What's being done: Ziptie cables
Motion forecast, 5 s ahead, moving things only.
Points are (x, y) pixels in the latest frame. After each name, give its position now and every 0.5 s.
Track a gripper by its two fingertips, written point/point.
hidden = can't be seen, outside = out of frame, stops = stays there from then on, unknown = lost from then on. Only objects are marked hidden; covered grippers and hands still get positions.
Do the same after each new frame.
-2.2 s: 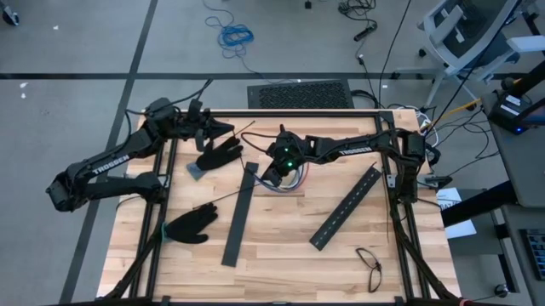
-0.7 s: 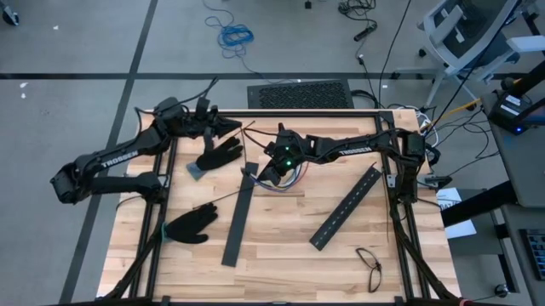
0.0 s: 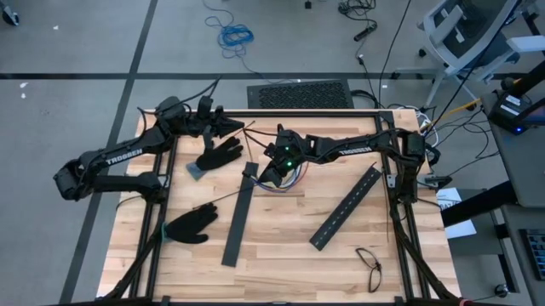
multicolored cable bundle: (278, 177) (280, 178) (280, 176) (279, 175) (278, 176) (277, 177) (276, 179) (276, 180) (269, 181) (267, 180) (264, 179)
black zip tie: (250, 150) (235, 148) (238, 149) (240, 148) (241, 149) (242, 149) (244, 150) (244, 150) (243, 153) (246, 154) (250, 155)
robot's right gripper: (258, 180)/(258, 180) (262, 179)/(262, 179) (260, 175)/(260, 175) (260, 176)/(260, 176) (259, 179)/(259, 179) (259, 181)/(259, 181) (259, 184)/(259, 184) (259, 185)/(259, 185) (253, 183)/(253, 183) (253, 190)/(253, 190) (250, 186)/(250, 186)

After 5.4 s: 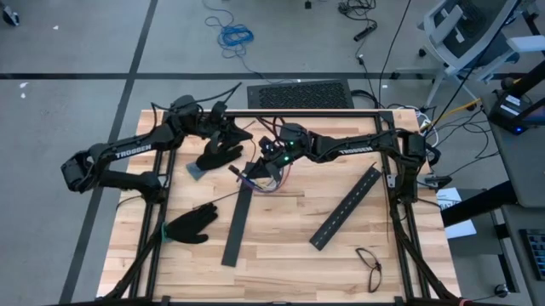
multicolored cable bundle: (262, 178) (262, 177) (259, 175) (257, 174) (256, 173) (255, 172) (255, 173) (261, 175) (261, 156) (273, 123) (259, 148)
black zip tie: (253, 156) (251, 154) (246, 151) (244, 150) (244, 153) (244, 156) (243, 162) (248, 157) (244, 132) (265, 94) (245, 154)
robot's left gripper: (251, 136)/(251, 136) (252, 130)/(252, 132) (252, 129)/(249, 133) (249, 125)/(245, 131) (247, 114)/(241, 123) (245, 89)/(246, 104) (233, 90)/(235, 104) (221, 133)/(222, 144) (219, 133)/(220, 144) (218, 129)/(219, 140) (206, 125)/(206, 137)
robot's right gripper: (247, 176)/(247, 176) (246, 176)/(246, 176) (244, 171)/(244, 171) (243, 170)/(243, 170) (244, 166)/(244, 166) (244, 165)/(244, 165) (244, 164)/(244, 164) (254, 159)/(254, 159) (248, 132)/(248, 132) (274, 87)/(274, 87) (248, 160)/(248, 160)

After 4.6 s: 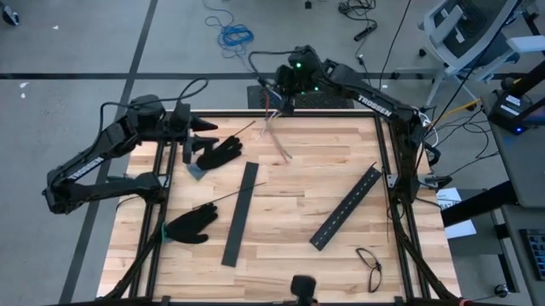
multicolored cable bundle: (274, 119) (257, 153) (255, 159) stops
black zip tie: (267, 88) (241, 164) (232, 176) (233, 175) (234, 175) (235, 174) (235, 174) (234, 176) (231, 175) stops
robot's left gripper: (217, 127)/(218, 139) (203, 125)/(203, 137) (194, 128)/(196, 139) (194, 129)/(196, 140) (209, 163)/(210, 170) (218, 170)/(219, 171) (216, 172)/(219, 174) stops
robot's right gripper: (274, 92)/(274, 92) (245, 168)/(245, 168) (237, 182)/(237, 182) (237, 193)/(238, 186) (247, 137)/(250, 132) (237, 164)/(242, 163) (240, 170)/(244, 172) (234, 171)/(239, 173) (235, 171)/(241, 173) (231, 170)/(235, 172) (226, 169)/(229, 171)

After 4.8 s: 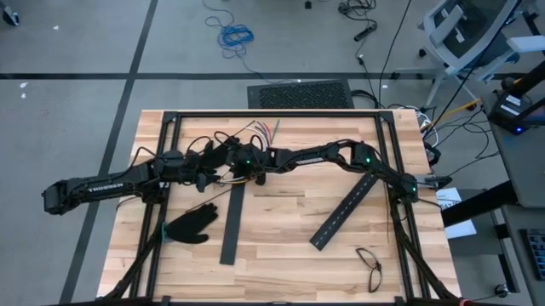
robot's left gripper: (217, 173)/(221, 178) (218, 173)/(222, 178) (219, 174)/(222, 179) (221, 155)/(220, 161) (215, 142)/(214, 148) (214, 147)/(212, 153) (194, 147)/(190, 154) (177, 125)/(177, 132) stops
robot's right gripper: (230, 169)/(233, 171) (229, 163)/(233, 164) (241, 156)/(242, 151) (241, 164)/(240, 160) (229, 171)/(229, 167) (228, 168)/(229, 163) (231, 161)/(231, 156) (231, 174)/(231, 170) (228, 173)/(228, 169) (223, 170)/(223, 166) (226, 174)/(226, 169)

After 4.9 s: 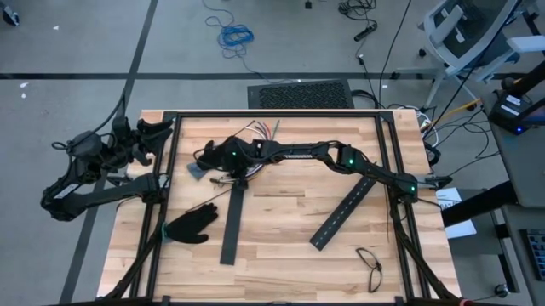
black zip tie: (220, 195) (220, 195) (219, 195) (218, 195) (217, 200) (217, 206) (216, 211) (216, 223) stops
robot's left gripper: (178, 122)/(178, 129) (177, 122)/(178, 129) (178, 124)/(179, 132) (181, 128)/(185, 136) (188, 135)/(192, 141) (217, 173)/(219, 175) (220, 180)/(220, 181) (222, 187)/(222, 187) (224, 191)/(224, 191) (227, 193)/(229, 196) (229, 193)/(231, 196)
robot's right gripper: (226, 174)/(225, 169) (229, 176)/(229, 176) (228, 163)/(228, 163) (232, 154)/(232, 154) (248, 186)/(248, 186) (246, 193)/(246, 193) (243, 187)/(243, 187) (232, 182)/(232, 182) (237, 182)/(237, 182) (236, 181)/(236, 181) (232, 187)/(232, 187)

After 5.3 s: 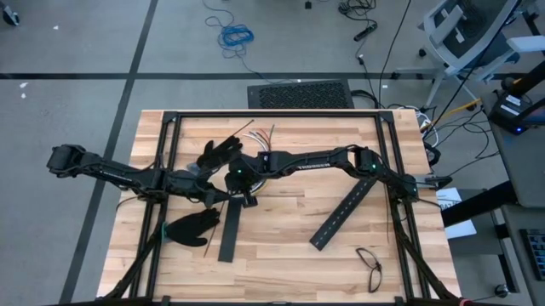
black zip tie: hidden hidden hidden (232, 183) (232, 181) (232, 179) (232, 182) (230, 189) (228, 195) stops
robot's left gripper: (229, 198)/(231, 200) (229, 200)/(231, 203) (230, 200)/(231, 203) (228, 190)/(228, 193) (227, 186)/(228, 190) (230, 182)/(231, 185) (230, 185)/(230, 189) (223, 193)/(224, 197) (207, 199)/(209, 202) (206, 199)/(206, 202) (211, 189)/(210, 191)
robot's right gripper: (230, 187)/(230, 187) (232, 182)/(232, 182) (238, 180)/(238, 180) (237, 180)/(237, 180) (233, 179)/(233, 179) (229, 177)/(229, 177) (229, 168)/(229, 168) (243, 174)/(243, 174) (241, 192)/(241, 192) (236, 198)/(236, 198) (234, 177)/(234, 177)

